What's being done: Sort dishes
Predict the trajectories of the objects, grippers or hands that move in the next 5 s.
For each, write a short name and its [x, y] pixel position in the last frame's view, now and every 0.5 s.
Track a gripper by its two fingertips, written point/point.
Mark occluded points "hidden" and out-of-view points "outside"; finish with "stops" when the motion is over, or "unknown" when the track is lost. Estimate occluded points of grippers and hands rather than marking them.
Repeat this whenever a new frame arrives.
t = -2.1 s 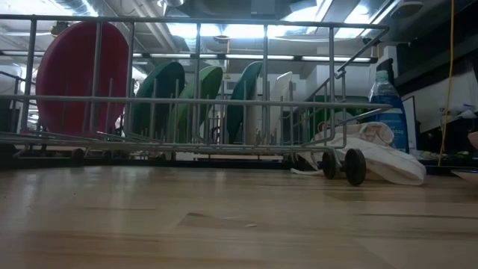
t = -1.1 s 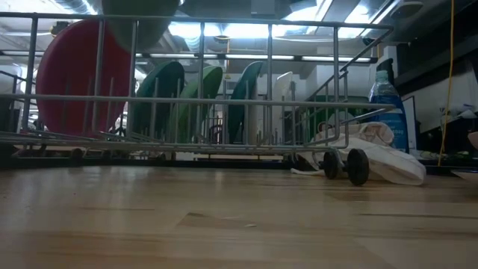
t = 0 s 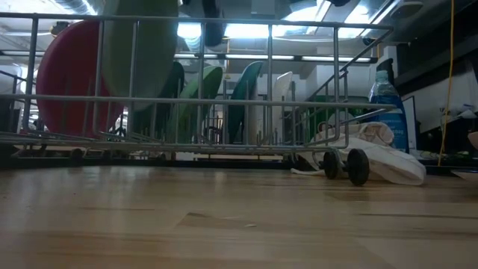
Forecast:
pale green plate: [140, 46] [134, 67] [133, 68] [135, 67] [146, 63] [144, 66] [142, 70] [140, 73] [142, 77] [144, 81] [147, 83]
right gripper: outside [128, 0]/[139, 4] [132, 0]/[141, 7] [136, 0]/[143, 9] [140, 2]/[145, 9] [136, 3]/[145, 11] [131, 5]/[145, 13] [127, 6]/[146, 15] [124, 3]/[142, 21] [122, 1]/[139, 27] [138, 4]/[154, 32]

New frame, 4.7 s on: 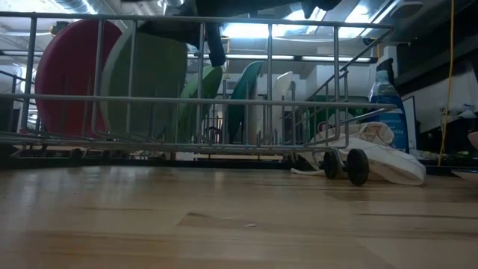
peach plate: [475, 140] [475, 140] [475, 140] [475, 140] [475, 140] [475, 140] [475, 140] [475, 140] [474, 140] [472, 140] [471, 126]
right gripper: [121, 0]/[137, 29] [149, 6]/[165, 34] [213, 0]/[208, 14] outside outside outside outside outside outside outside outside

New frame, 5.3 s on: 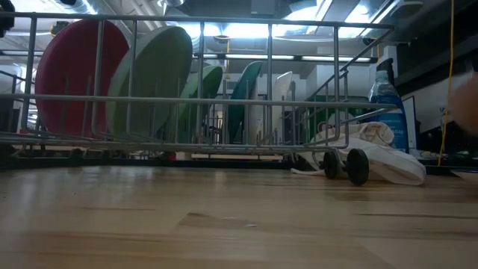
peach plate: [471, 105] [449, 29] [380, 4] [293, 5] [253, 12] [298, 8] [362, 5] [369, 7] [340, 13] [261, 12] [222, 17]

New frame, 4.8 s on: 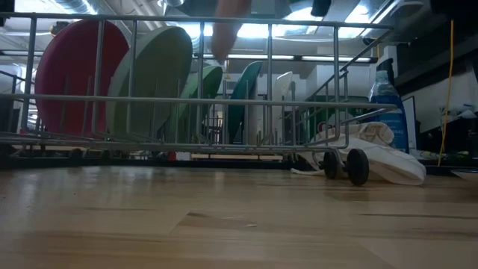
peach plate: [231, 15] [208, 19] [209, 42] [209, 64] [209, 82] [209, 83] [209, 84] [201, 85] [196, 85] [198, 85] [203, 85]
right gripper: outside outside outside outside [219, 14]/[225, 24] [217, 12]/[224, 27] [215, 9]/[223, 29] [198, 20]/[210, 36] [186, 32]/[200, 45] [187, 37]/[200, 49] outside

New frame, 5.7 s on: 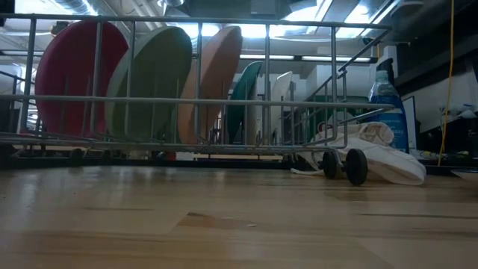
mustard orange plate: hidden hidden hidden hidden hidden hidden hidden hidden [435, 7] [398, 1] [365, 9]

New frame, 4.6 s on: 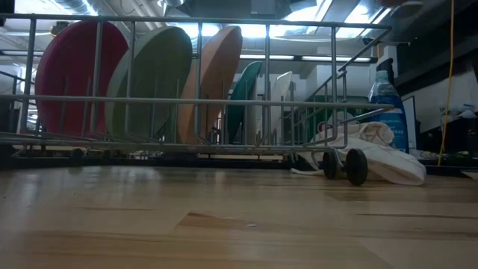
mustard orange plate: [393, 1] [363, 10] [350, 13] [361, 2] [332, 6] hidden hidden hidden hidden [362, 18] [361, 19]

